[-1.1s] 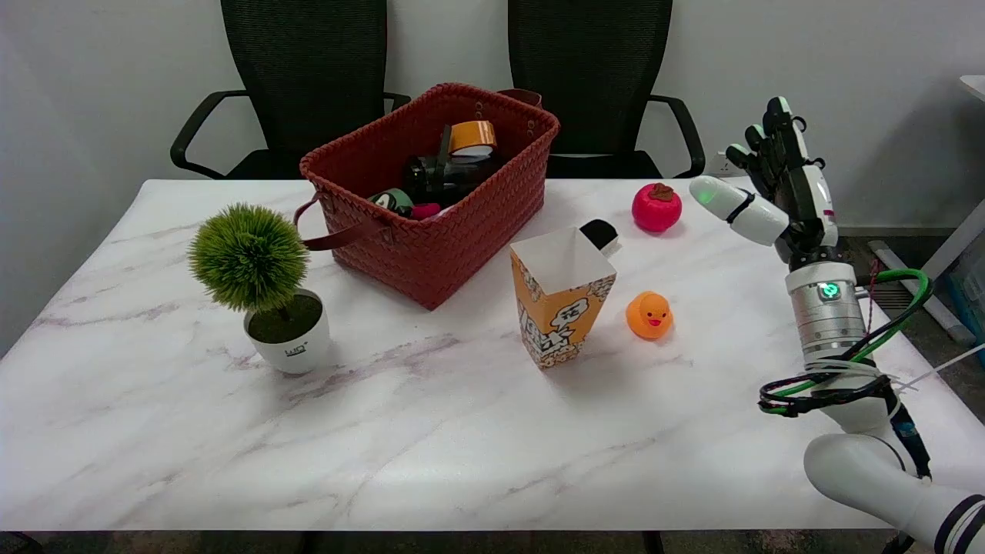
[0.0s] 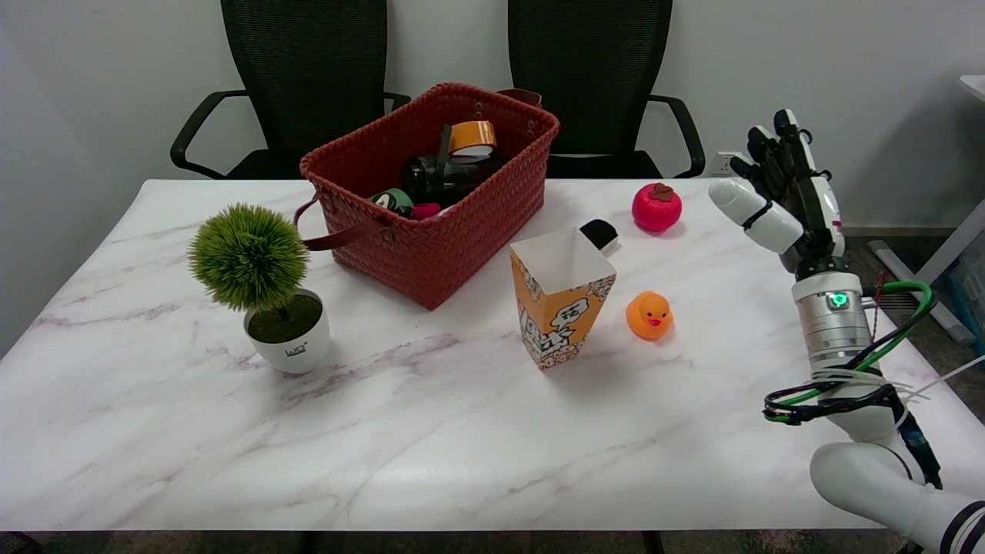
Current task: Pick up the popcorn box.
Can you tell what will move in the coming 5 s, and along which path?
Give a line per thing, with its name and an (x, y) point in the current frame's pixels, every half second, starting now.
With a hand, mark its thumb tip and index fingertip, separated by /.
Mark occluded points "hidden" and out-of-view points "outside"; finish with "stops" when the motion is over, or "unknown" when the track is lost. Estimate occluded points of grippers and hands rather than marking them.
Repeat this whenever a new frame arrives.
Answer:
five-fingered robot hand: (713, 188)/(783, 114) (680, 208)/(732, 139) (649, 237)/(692, 160) (623, 277)/(666, 176) (607, 300)/(642, 195) (591, 312)/(620, 212) (580, 317)/(602, 221) (569, 319)/(591, 224) (559, 319)/(584, 225) (549, 319)/(575, 227) (539, 319)/(558, 234)

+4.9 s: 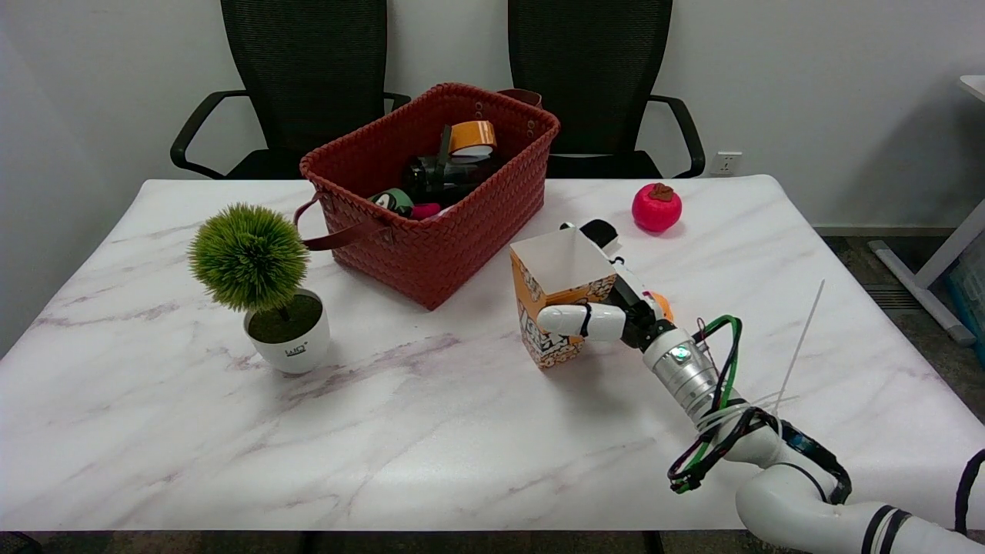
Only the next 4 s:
orange and white popcorn box: (560, 295) (560, 295) (558, 297) (561, 293) (570, 279) (576, 262) (579, 243) (581, 229) (583, 217)
five-fingered robot hand: (540, 319)/(560, 232) (536, 319)/(549, 242) (537, 315)/(550, 250) (541, 305)/(555, 249) (549, 287)/(567, 233) (553, 265)/(574, 213) (554, 239)/(578, 192) (554, 219)/(581, 175) (554, 203)/(582, 162)

